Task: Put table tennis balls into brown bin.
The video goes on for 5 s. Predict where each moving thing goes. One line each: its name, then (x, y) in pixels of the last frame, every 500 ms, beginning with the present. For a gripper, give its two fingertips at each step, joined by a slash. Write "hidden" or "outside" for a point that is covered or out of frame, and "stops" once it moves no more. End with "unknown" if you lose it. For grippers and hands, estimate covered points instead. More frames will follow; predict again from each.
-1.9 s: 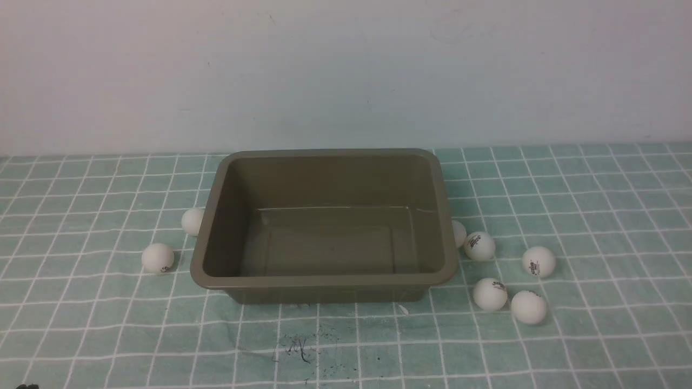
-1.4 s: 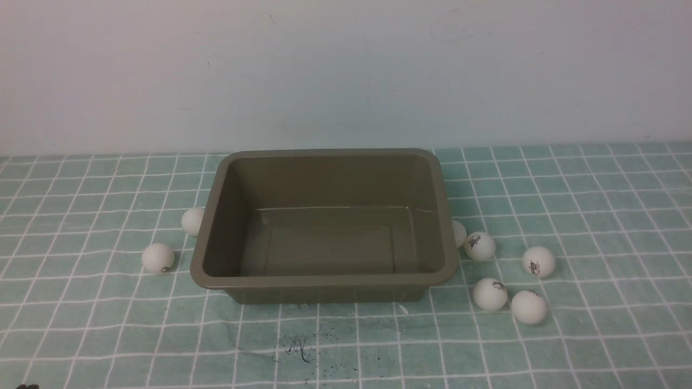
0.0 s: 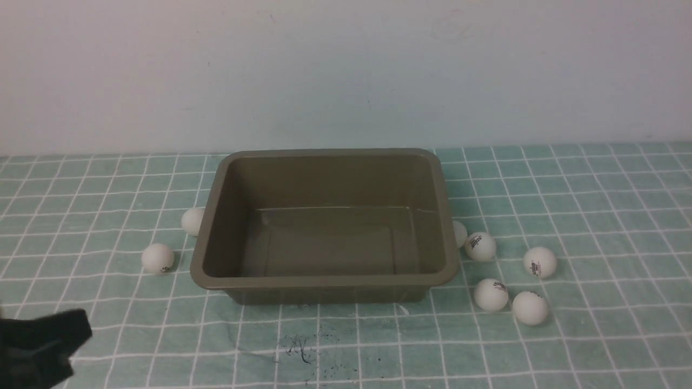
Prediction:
white table tennis ball: (158, 258) (158, 258) (157, 258) (149, 234) (194, 217) (287, 261) (315, 262) (338, 263) (347, 263) (347, 264) (339, 263)
white table tennis ball: (538, 261) (538, 261) (538, 261) (538, 261) (540, 261) (523, 252) (453, 215) (405, 267) stops
white table tennis ball: (196, 221) (196, 221) (196, 221) (196, 221) (196, 221) (196, 221) (196, 221) (186, 215) (178, 205) (169, 203) (160, 208)
robot's left gripper: (69, 318)/(69, 318) (122, 278)/(122, 278) (132, 243)/(166, 242) (147, 255)/(173, 255) (202, 169)/(229, 172) (236, 193)/(272, 200) (137, 183)/(142, 183) (166, 218)/(203, 213) (147, 189)/(148, 189) (151, 146)/(168, 147) (160, 206)/(183, 206)
robot's right gripper: outside (665, 292)/(665, 292) (660, 278)/(660, 278) (655, 223)/(655, 223) (567, 229)/(595, 227) (521, 267)/(554, 265) (469, 190)/(494, 186) (398, 182)/(440, 166) (542, 194)/(575, 183) (547, 255)/(570, 251) (545, 250)/(568, 246)

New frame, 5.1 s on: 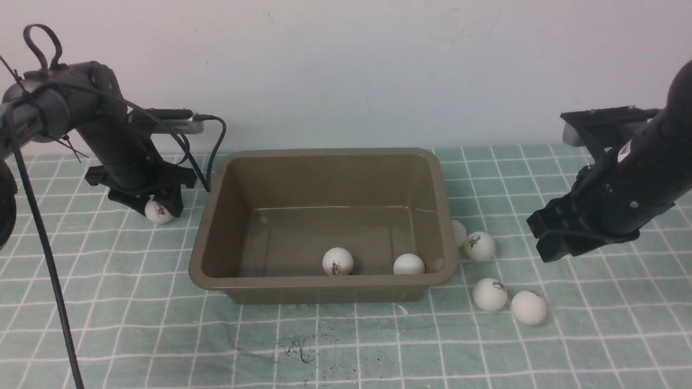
brown plastic bin: (325, 226) (325, 226) (325, 226) (325, 226) (330, 226) (343, 228) stops
white table tennis ball: (337, 263) (329, 263) (329, 268) (329, 273) (344, 278) (357, 279) stops
white table tennis ball: (409, 268) (409, 268) (409, 268) (409, 268) (409, 279) (397, 287) (393, 291) (393, 291) (393, 289) stops
white table tennis ball: (159, 210) (235, 119) (278, 183) (321, 246) (347, 253) stops
white table tennis ball: (529, 307) (529, 307) (494, 252) (458, 198) (375, 242) (371, 221) (383, 215) (405, 219) (406, 216) (399, 218) (397, 218)
white table tennis ball: hidden hidden hidden hidden hidden (232, 203) (241, 172) (256, 120) (326, 187) (362, 212) (368, 215)
white table tennis ball: (480, 246) (480, 246) (480, 246) (480, 246) (480, 246) (490, 248) (497, 251) (502, 254) (503, 255) (512, 255) (475, 250)
white table tennis ball: hidden hidden hidden hidden hidden (216, 232) (216, 232) (216, 232) (216, 232) (216, 232) (207, 222)
white table tennis ball: (452, 234) (452, 234) (452, 234) (452, 234) (453, 234) hidden hidden (469, 246) stops
robot's left gripper: (153, 209)/(177, 210) (236, 121)/(258, 125) (250, 163)/(268, 169) (168, 148)/(173, 148) (191, 207)/(227, 204) (208, 185)/(243, 183) (218, 203)/(238, 204) (227, 96)/(251, 101) (301, 161)/(336, 172) (204, 130)/(204, 130) (160, 220)/(168, 221)
robot's right gripper: (545, 251)/(568, 248) (528, 281)/(567, 278) (526, 303)/(555, 300) (443, 196)/(472, 189) (407, 206)/(454, 193) (417, 206)/(463, 190) (440, 207)/(483, 188) (538, 214)/(578, 212) (502, 240)/(537, 239) (493, 260)/(522, 258) (450, 182)/(476, 177)

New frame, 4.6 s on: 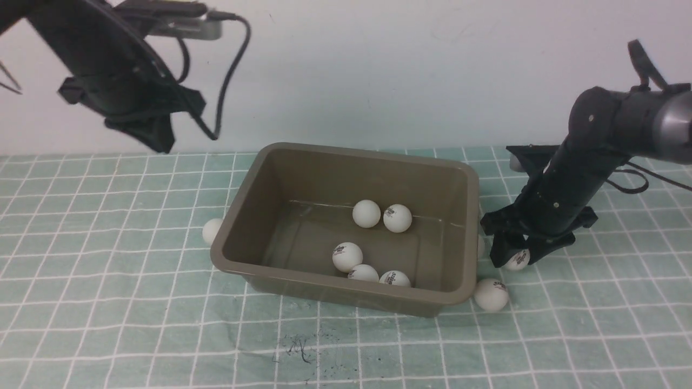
brown plastic bin: (348, 229) (348, 229) (348, 229) (337, 228) (319, 226) stops
white table tennis ball: (362, 280) (361, 279) (360, 279) (353, 279) (342, 279) (336, 279) (334, 278) (329, 276) (328, 276) (328, 275) (319, 273)
white table tennis ball: (395, 285) (393, 285) (391, 284) (383, 285) (372, 285) (364, 289) (362, 289) (358, 288) (357, 287) (357, 286) (349, 283)
white table tennis ball: (347, 257) (347, 256) (346, 255) (342, 254) (335, 253) (335, 252) (330, 250) (321, 244) (319, 239) (320, 237) (312, 234)
white table tennis ball: (397, 218) (397, 218) (398, 217) (394, 217) (388, 217) (379, 214) (377, 216) (374, 216) stops
white table tennis ball: (367, 214) (368, 215) (369, 216) (365, 216) (358, 215) (351, 214) (349, 214) (346, 213) (346, 213) (346, 211) (343, 207)
white table tennis ball: (515, 255) (465, 248) (415, 242) (385, 239) (369, 239) (362, 240) (358, 238) (353, 236) (355, 238) (355, 237) (344, 228)
white table tennis ball: (216, 232) (205, 219) (193, 206) (229, 217) (297, 243) (305, 254) (297, 263) (280, 267) (270, 269) (277, 267) (283, 268)
white table tennis ball: (490, 294) (490, 294) (490, 294) (490, 294) (491, 295) (455, 245) (396, 198) (402, 239) (400, 243) (395, 242) (403, 230)
white table tennis ball: (469, 246) (469, 246) (469, 246) (469, 246) (469, 246) (469, 246) (469, 246) (471, 235) (476, 206) (377, 212) (334, 251)
robot's left gripper: (162, 148)/(162, 148) (169, 222)/(186, 223) (202, 234)/(225, 235) (230, 153)/(253, 158) (236, 222)/(264, 231) (163, 127)/(163, 127) (144, 240)/(144, 240) (135, 231)/(135, 231) (132, 234)/(132, 234) (115, 230)/(115, 230) (56, 240)/(56, 240)
robot's right gripper: (497, 261)/(522, 259) (426, 182)/(452, 175) (457, 151)/(497, 133) (547, 266)/(558, 263) (473, 293)/(518, 287) (465, 243)/(491, 240) (387, 176)/(425, 165) (473, 222)/(501, 223) (467, 229)/(491, 228) (367, 182)/(401, 176) (582, 65)/(583, 65)

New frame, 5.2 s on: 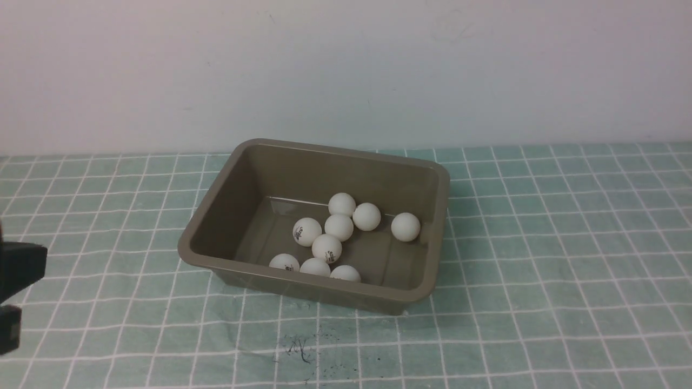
white table tennis ball: (405, 227) (403, 235) (400, 243) (397, 252) (395, 255) (395, 243) (394, 244) stops
robot's left gripper: (27, 256)/(27, 256) outside outside outside outside stops

